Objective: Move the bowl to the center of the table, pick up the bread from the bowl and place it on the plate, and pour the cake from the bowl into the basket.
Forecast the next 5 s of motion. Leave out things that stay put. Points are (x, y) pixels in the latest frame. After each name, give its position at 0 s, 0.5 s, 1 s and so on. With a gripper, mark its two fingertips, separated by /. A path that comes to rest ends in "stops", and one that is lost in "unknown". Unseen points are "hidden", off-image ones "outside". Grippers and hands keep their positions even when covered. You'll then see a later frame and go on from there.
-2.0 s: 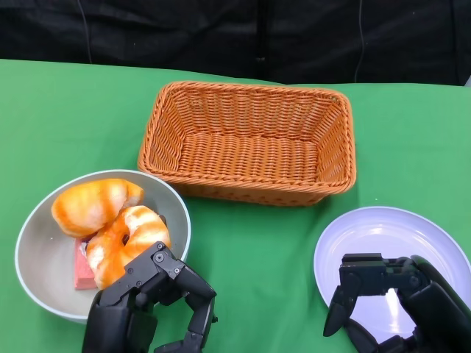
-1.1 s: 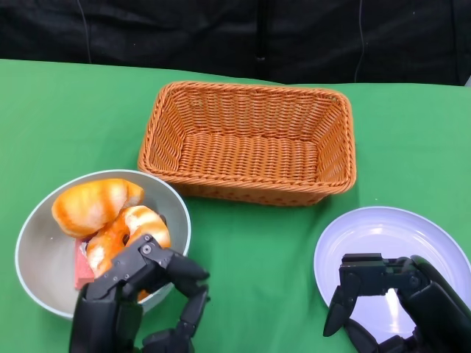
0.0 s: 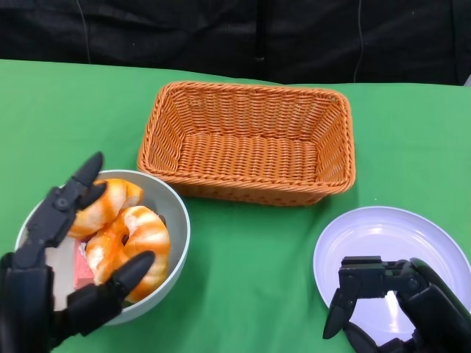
pale grey bowl: (102, 247) (102, 247) (102, 247) (102, 247) (108, 246) (123, 246) (164, 253) (208, 258) (231, 260) (237, 262) (240, 264)
ring-shaped bread: (128, 254) (128, 254) (128, 254) (128, 254) (133, 253) (147, 254) (188, 261) (231, 266) (259, 270) (266, 273) (268, 277)
croissant bread: (96, 207) (96, 207) (96, 207) (96, 207) (101, 205) (116, 205) (155, 210) (196, 210) (217, 213) (225, 214) (229, 215)
pink cake with cherry: (88, 263) (88, 263) (88, 263) (88, 263) (93, 262) (106, 261) (142, 267) (180, 272) (202, 273) (208, 275) (211, 276)
yellow layered cake: hidden (127, 290) (127, 290) (127, 290) (131, 288) (144, 288) (183, 294) (224, 299) (247, 302) (254, 304) (257, 306)
left gripper: (152, 254)/(100, 154) (91, 234)/(23, 140) (60, 229)/(4, 159) (56, 234)/(13, 190) (57, 233)/(26, 203) (67, 229)/(46, 205) (97, 234)/(83, 213) (141, 240)/(124, 219) (166, 247)/(148, 220) (174, 253)/(155, 222) (176, 259)/(156, 223)
right gripper: (345, 323)/(325, 338) (345, 324)/(325, 339) (346, 326)/(326, 341) (349, 328)/(329, 343) (352, 327)/(330, 342) (353, 319)/(329, 326) (346, 303)/(315, 270) (325, 315)/(292, 235) (296, 301)/(258, 216) (283, 297)/(247, 211) (274, 294)/(240, 210)

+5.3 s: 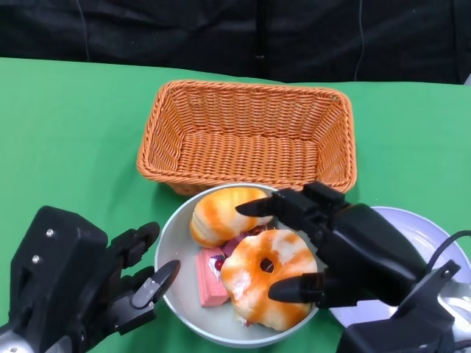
ring-shaped bread: (269, 279) (269, 279) (267, 278) (271, 279) (276, 261) (287, 221) (343, 195) (387, 190) (397, 208) (407, 227) (411, 233)
croissant bread: (231, 216) (231, 216) (236, 214) (244, 214) (248, 214) stops
pink cake with cherry: (213, 277) (213, 277) (214, 273) (217, 269) stops
striped chocolate cake: (269, 249) (269, 249) (273, 250) hidden hidden (279, 259) stops
left gripper: (178, 262)/(158, 224) (177, 257)/(156, 220) (176, 256)/(157, 219) (179, 254)/(162, 215) (179, 251)/(164, 211) (178, 251)/(164, 211) (178, 252)/(163, 211) (177, 252)/(162, 212) stops
right gripper: (269, 293)/(236, 209) (277, 299)/(241, 225) (273, 298)/(241, 245) (275, 283)/(257, 270) (288, 256)/(276, 263) (309, 218)/(297, 224) (361, 190)/(346, 196) (397, 184)/(381, 181) (402, 207)/(385, 183) (407, 230)/(389, 184) (401, 237)/(386, 170)

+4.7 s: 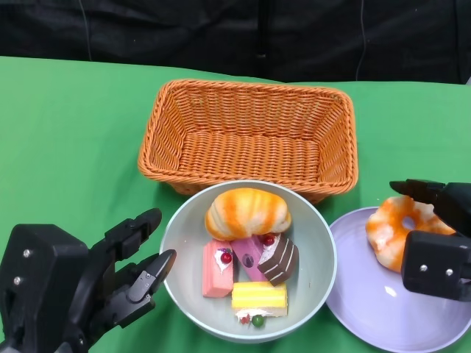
pale grey bowl: (249, 261) (249, 261) (249, 261) (251, 261) (253, 262) (256, 262) (259, 262) (264, 261) (270, 261) stops
croissant bread: (248, 214) (248, 214) (248, 214) (249, 214) (251, 215) (252, 215) (254, 215) (256, 219) (263, 222) (274, 211) (315, 208)
pink cake with cherry: (219, 268) (219, 268) (219, 268) (220, 269) (222, 270) (224, 271) (227, 272) (230, 273) stops
yellow layered cake: (260, 302) (260, 302) (260, 302) (262, 302) (265, 302) (268, 302) (272, 302) (276, 302) (279, 303) stops
purple cake: (252, 258) (252, 258) (252, 258) (253, 258) (256, 259) (258, 259) (260, 259) (264, 259) stops
striped chocolate cake: (279, 259) (279, 259) (279, 259) (280, 259) (283, 259) (285, 259) (288, 258) (292, 258) (295, 259) stops
left gripper: (174, 251)/(160, 210) (174, 251)/(159, 210) (174, 251)/(159, 210) (177, 253)/(163, 212) (181, 257)/(167, 215) (186, 260)/(172, 217) (189, 262)/(176, 219) (193, 262)/(184, 222) (194, 263)/(191, 224) stops
right gripper: (408, 239)/(390, 185) (396, 236)/(383, 161) (357, 238)/(343, 148) (317, 244)/(299, 154) (289, 252)/(267, 166) (261, 260)/(234, 178) (247, 263)/(218, 187) (243, 255)/(216, 208) (246, 247)/(232, 223) (266, 232)/(257, 210) (314, 226)/(304, 202)

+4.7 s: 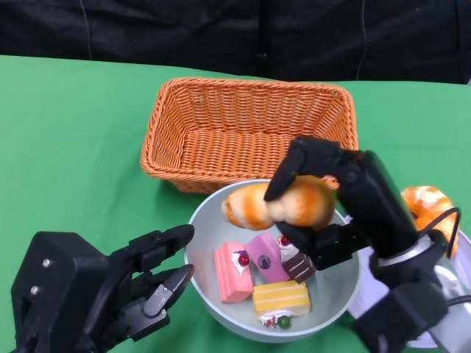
pale grey bowl: (272, 260) (271, 260) (270, 260) (271, 260) (271, 260) (272, 260) (269, 261) (266, 262) stops
ring-shaped bread: (414, 227) (413, 227) (412, 227) (412, 224) (411, 219) (410, 215) stops
croissant bread: (278, 204) (340, 211) (401, 218) (425, 232) (424, 250) (422, 269) (420, 267) (417, 265) stops
left gripper: (193, 265)/(193, 228) (190, 262)/(190, 224) (187, 258)/(188, 221) (186, 256)/(188, 219) (187, 256)/(189, 219) (188, 255)/(190, 219) (187, 260)/(188, 222) (185, 265)/(185, 224) (192, 285)/(191, 217) (195, 319)/(219, 231) (197, 340)/(246, 255)
right gripper: (277, 223)/(266, 199) (339, 228)/(328, 204) (400, 233)/(390, 208) (422, 248)/(407, 211) (416, 269)/(394, 213) (411, 290)/(381, 215) (402, 280)/(376, 193) (393, 270)/(370, 171) (384, 283)/(362, 185) (375, 283)/(357, 183) (371, 282)/(356, 181)

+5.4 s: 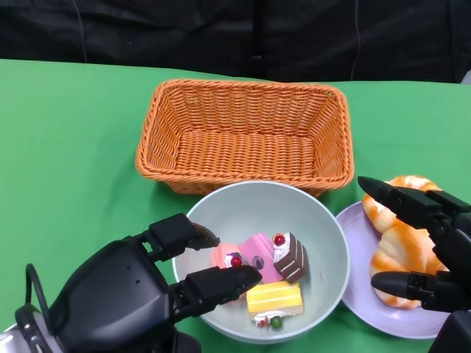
pale grey bowl: (261, 262) (263, 261) (265, 261) (263, 263) (261, 263) (269, 267) (263, 263) (239, 247) (240, 215) (245, 172) (252, 132)
pink cake with cherry: (228, 273) (230, 273) (232, 273) (230, 274) (229, 274) (234, 274) (225, 271) (204, 259) (204, 249) hidden hidden
yellow layered cake: (274, 302) (276, 302) (277, 302) (276, 303) (275, 303) (278, 307) (273, 310) (258, 291) (262, 277) hidden hidden
purple cake: (261, 259) (262, 258) (264, 258) (262, 259) (261, 259) (266, 262) (260, 261) (240, 243) (242, 214) (246, 178) (249, 149)
striped chocolate cake: (290, 257) (292, 257) (294, 257) (291, 257) (291, 257) (297, 262) (293, 262) (274, 239) (276, 206) (277, 163) (277, 123)
left gripper: (200, 347)/(261, 275) (206, 350)/(260, 299) (212, 352)/(258, 323) (217, 352)/(255, 329) (219, 351)/(252, 329) (222, 346)/(249, 331) (216, 350)/(243, 327) (203, 343)/(224, 315) (210, 312)/(226, 279) (224, 260)/(233, 214) (238, 211)/(240, 153)
right gripper: (371, 280)/(358, 179) (370, 279)/(357, 178) (369, 278)/(357, 176) (368, 278)/(356, 176) (367, 277)/(355, 176) (366, 279)/(354, 176) (368, 264)/(365, 167) (375, 252)/(373, 170) (381, 269)/(364, 209) (382, 288)/(359, 246) (381, 307)/(351, 279)

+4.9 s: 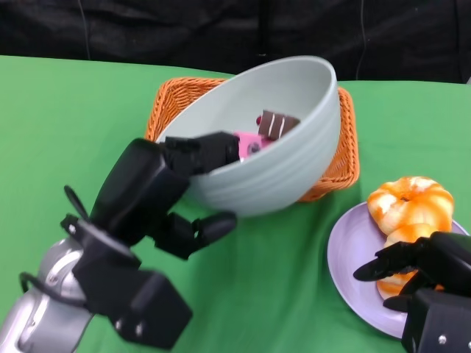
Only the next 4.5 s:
pale grey bowl: (249, 138) (266, 110) (274, 98) (262, 79) (224, 94) (220, 102) (221, 106) (224, 109) (231, 109) (249, 96)
striped chocolate cake: (277, 129) (275, 98) hidden hidden hidden hidden hidden hidden hidden hidden
left gripper: (235, 218)/(239, 162) (250, 181)/(244, 118) (264, 156)/(239, 99) (252, 117)/(213, 85) (214, 107)/(180, 96) (200, 106)/(180, 103) (194, 111)/(184, 107) (189, 115)/(189, 111) (192, 119)/(195, 113) (212, 114)/(201, 102)
right gripper: (383, 303)/(354, 275) (372, 323)/(340, 294) (361, 324)/(328, 288) (353, 329)/(319, 295) (344, 332)/(310, 297) (346, 338)/(311, 304) (347, 340)/(312, 305) (348, 341)/(314, 307) (350, 343)/(315, 309) (356, 342)/(321, 310)

